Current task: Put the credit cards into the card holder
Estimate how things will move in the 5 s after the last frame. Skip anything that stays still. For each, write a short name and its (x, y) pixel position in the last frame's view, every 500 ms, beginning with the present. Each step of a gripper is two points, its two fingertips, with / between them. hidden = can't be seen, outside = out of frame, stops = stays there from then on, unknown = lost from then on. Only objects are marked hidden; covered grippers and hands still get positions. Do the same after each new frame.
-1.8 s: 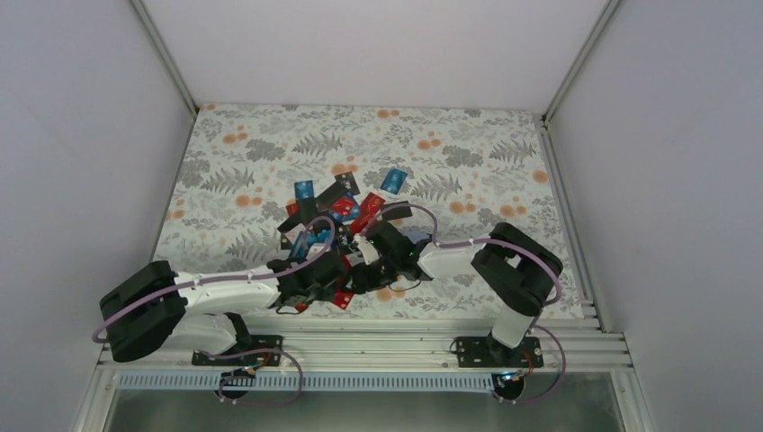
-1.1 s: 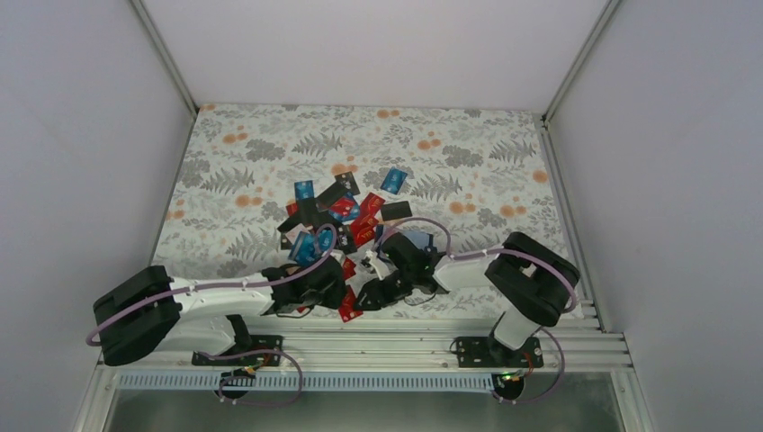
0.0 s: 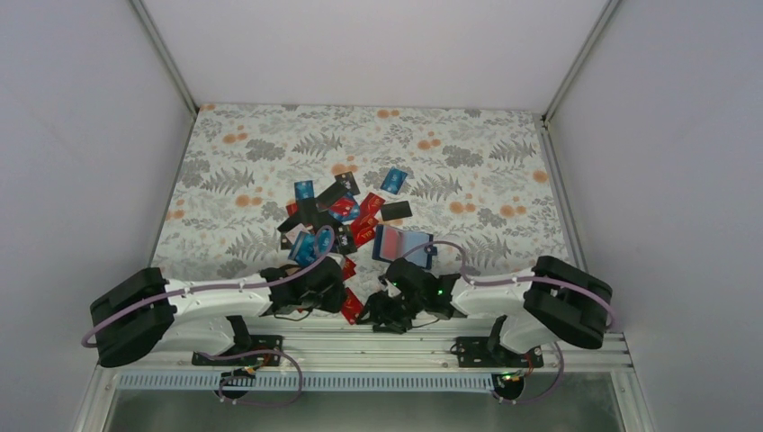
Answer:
red credit card: (351, 307) (349, 304) (348, 302) (349, 298) (349, 295) (348, 288) (349, 279) (357, 254) (378, 206) (380, 179) (375, 180)
robot's left gripper: (334, 294)/(346, 296) (333, 296)/(345, 299) (332, 297)/(344, 301) (332, 296)/(343, 300) (331, 297)/(342, 300) (332, 297)/(344, 301) (332, 279)/(347, 283) (335, 231)/(356, 234) (328, 186)/(349, 182) (347, 179)/(363, 171) (362, 174)/(374, 166)
robot's right gripper: (356, 322)/(373, 329) (343, 318)/(358, 326) (343, 313)/(357, 320) (346, 308)/(358, 313) (350, 305)/(358, 308) (347, 298)/(349, 299) (347, 293)/(348, 293) (358, 264)/(359, 264) (380, 214)/(382, 213) (390, 193)/(391, 192) (381, 189)/(382, 188)

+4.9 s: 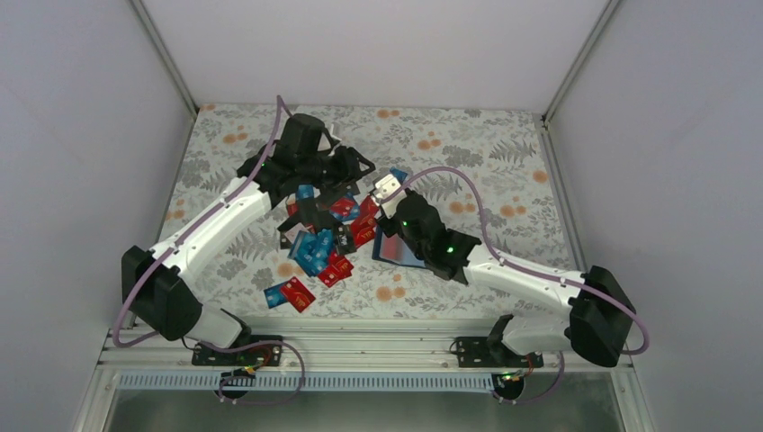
red credit card: (376, 180) (373, 178) (372, 172) (373, 180) (376, 204) (400, 230) (403, 240) stops
robot's left gripper: (361, 175)/(373, 167) (365, 174)/(371, 170) (369, 172)/(370, 172) (370, 171)/(370, 171) (369, 203)/(369, 203) (397, 226)/(397, 226) (401, 236)/(401, 236) (402, 238)/(402, 238) stops
robot's right gripper: (382, 189)/(383, 188) (380, 190)/(381, 189) (380, 191)/(381, 190) (368, 199)/(391, 183) (432, 192)/(453, 194) (439, 227)/(453, 235) (436, 239)/(447, 246) (434, 249)/(444, 255) (433, 253)/(442, 259) (430, 256)/(438, 262) (426, 258)/(434, 264)

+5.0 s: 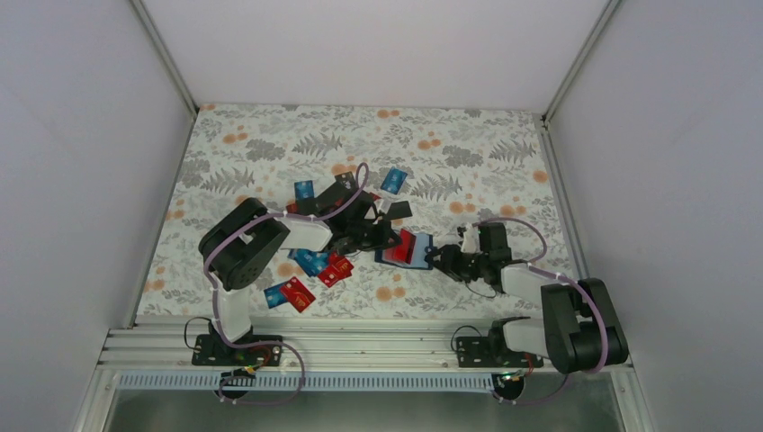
dark blue card holder: (404, 249) (402, 249) (400, 249) (399, 249) (398, 249) (396, 249) (390, 248) (386, 246) stops
robot's left gripper: (401, 242)/(401, 242) (401, 242)/(401, 242) (401, 243)/(401, 243) (404, 244)/(404, 244) (406, 244)/(407, 244) (402, 246)/(407, 246) (387, 241)/(408, 241) (382, 234)/(394, 236) (381, 231)/(386, 232) (381, 231)/(386, 232) (388, 234)/(388, 234)
robot's right gripper: (425, 258)/(434, 264) (422, 259)/(430, 264) (419, 260)/(427, 265) (417, 260)/(424, 265) (416, 259)/(424, 263) (416, 256)/(427, 260) (417, 253)/(430, 256) (409, 240)/(418, 244) (390, 251)/(400, 254) (396, 252)/(407, 255) (402, 243)/(412, 247)

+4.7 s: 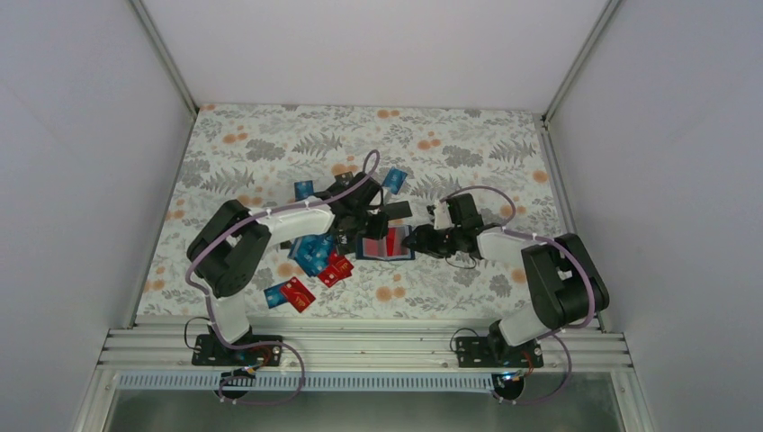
red credit card: (390, 241) (391, 241) (392, 241) (392, 241) (393, 241) (393, 241) (393, 241) (393, 241) (393, 240) (387, 241) (372, 244)
robot's left gripper: (386, 232)/(387, 232) (387, 238)/(387, 238) (387, 241)/(388, 241) (389, 240)/(389, 240) (389, 240)/(390, 240) (389, 240)/(390, 240) (389, 240)/(390, 240) (390, 240)/(390, 240) (390, 240)/(390, 240) (386, 240)/(387, 240) (361, 236)/(377, 236)
robot's right gripper: (403, 243)/(414, 247) (401, 244)/(411, 248) (401, 244)/(411, 248) (400, 244)/(410, 248) (400, 244)/(411, 247) (399, 245)/(410, 250) (400, 248)/(411, 252) (397, 249)/(409, 253) (392, 247)/(404, 250) (383, 240)/(396, 242) (370, 235)/(382, 237)

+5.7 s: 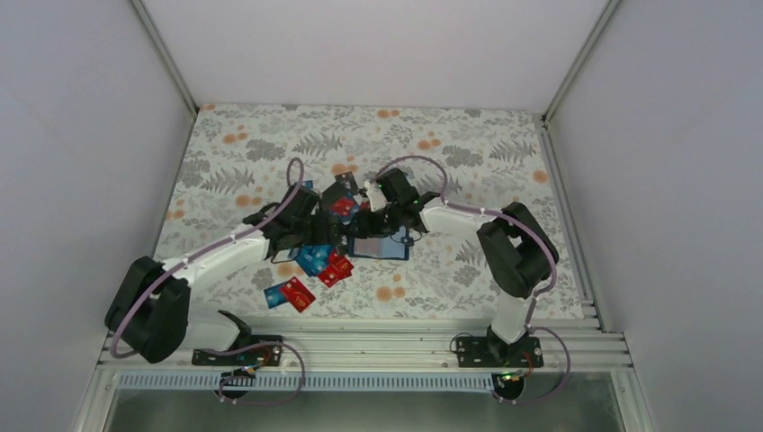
robot's left gripper: (307, 232)/(341, 229) (302, 244)/(329, 242) (283, 284)/(309, 278) (286, 282)/(313, 275) (298, 292)/(326, 285) (281, 289)/(311, 279) (295, 289)/(323, 282) (289, 296)/(318, 289) (289, 297)/(318, 289) (278, 296)/(307, 287) (275, 292)/(303, 282)
robot's right gripper: (346, 232)/(357, 232) (356, 251)/(368, 250) (335, 281)/(347, 277) (341, 290)/(353, 287) (339, 298)/(352, 294) (339, 296)/(353, 293) (328, 311)/(341, 309) (309, 327)/(324, 329) (299, 323)/(316, 327) (292, 324)/(306, 328) (287, 321)/(302, 328)

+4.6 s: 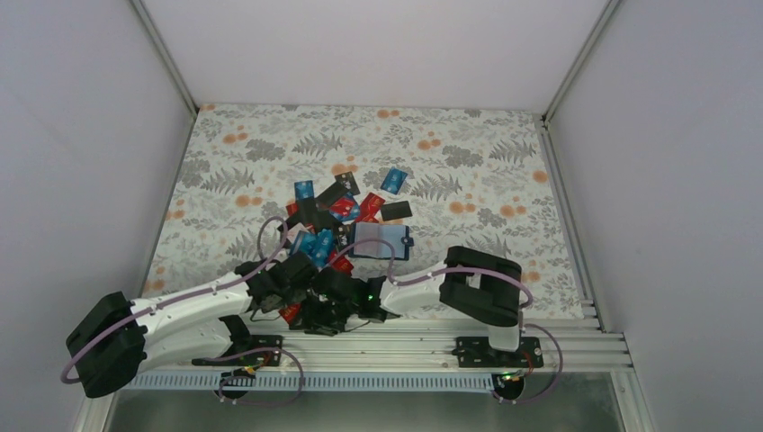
red credit card: (296, 309) (295, 308) (293, 305) (295, 296) (299, 285) stops
robot's left gripper: (276, 297)/(306, 288) (274, 291)/(301, 281) (272, 287)/(299, 275) (268, 286)/(296, 274) (267, 291)/(294, 280) (268, 290)/(295, 280) (280, 250)/(301, 242) (283, 257)/(303, 249) (289, 254)/(309, 246) (294, 253)/(312, 245) (300, 256)/(317, 249)
robot's right gripper: (290, 324)/(305, 329) (289, 319)/(305, 326) (279, 317)/(294, 325) (287, 317)/(290, 318) (314, 289)/(315, 290) (335, 265)/(343, 268) (331, 256)/(342, 258) (317, 249)/(326, 250) stops

